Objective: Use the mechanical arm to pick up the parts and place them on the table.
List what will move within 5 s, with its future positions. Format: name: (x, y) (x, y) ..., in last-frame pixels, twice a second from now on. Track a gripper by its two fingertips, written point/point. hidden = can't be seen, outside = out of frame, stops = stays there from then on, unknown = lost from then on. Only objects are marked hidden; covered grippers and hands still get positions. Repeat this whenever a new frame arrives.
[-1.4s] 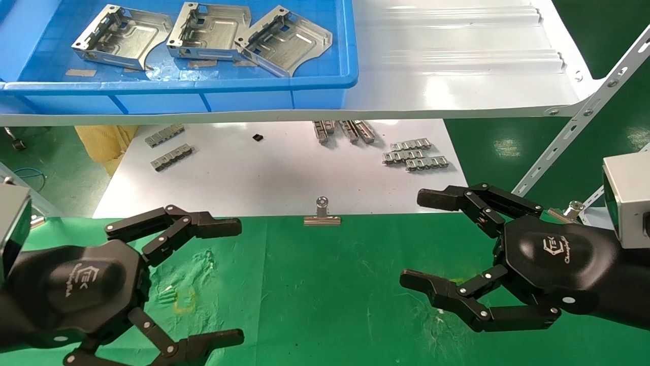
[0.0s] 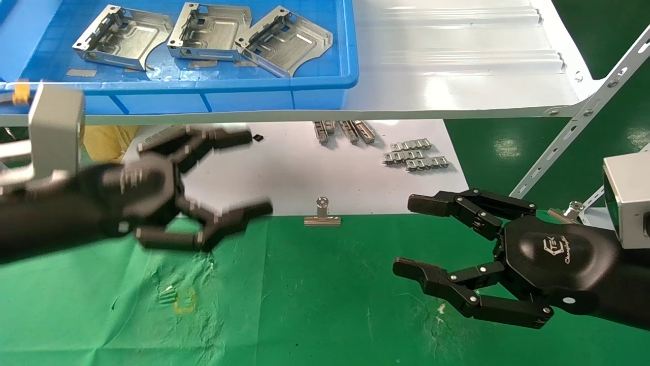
silver metal bracket: (209, 32) (209, 32) (209, 32) (209, 32) (209, 32) (209, 32) (207, 33) hidden (244, 110) (222, 213) (195, 303)
left gripper: (251, 136)/(271, 207) (214, 54)/(239, 94) (179, 0)/(205, 5) (190, 4)/(205, 9) (201, 7)/(205, 13) (198, 24)/(201, 30) (191, 25)/(193, 30) outside (227, 58)/(254, 67) (222, 163)/(234, 178) (202, 262)/(205, 278)
right gripper: (408, 202)/(394, 266) (400, 214)/(393, 247) (395, 225)/(393, 233) stops

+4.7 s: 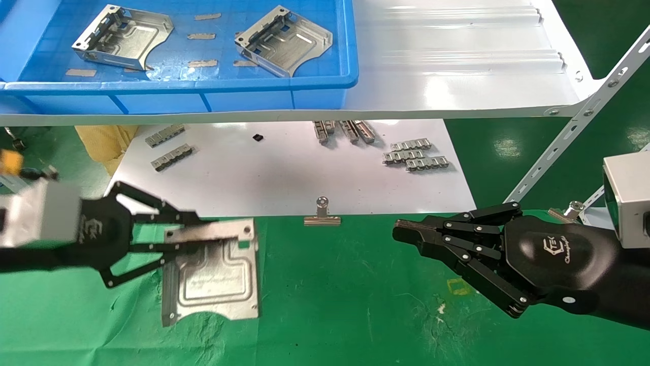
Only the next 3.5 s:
silver metal bracket: (210, 270) (192, 305) (186, 310) stops
left gripper: (218, 222)/(222, 240) (200, 266)/(202, 281) (195, 271)/(196, 286) (195, 264)/(198, 286) (214, 235)/(217, 290) (220, 228)/(224, 304) (228, 226)/(234, 314) (234, 226)/(240, 320)
right gripper: (395, 225)/(393, 233) (395, 225)/(393, 233) (395, 225)/(393, 233) (395, 225)/(393, 233) (395, 225)/(393, 233) (396, 220)/(391, 240) (403, 208)/(392, 256) (411, 200)/(395, 268)

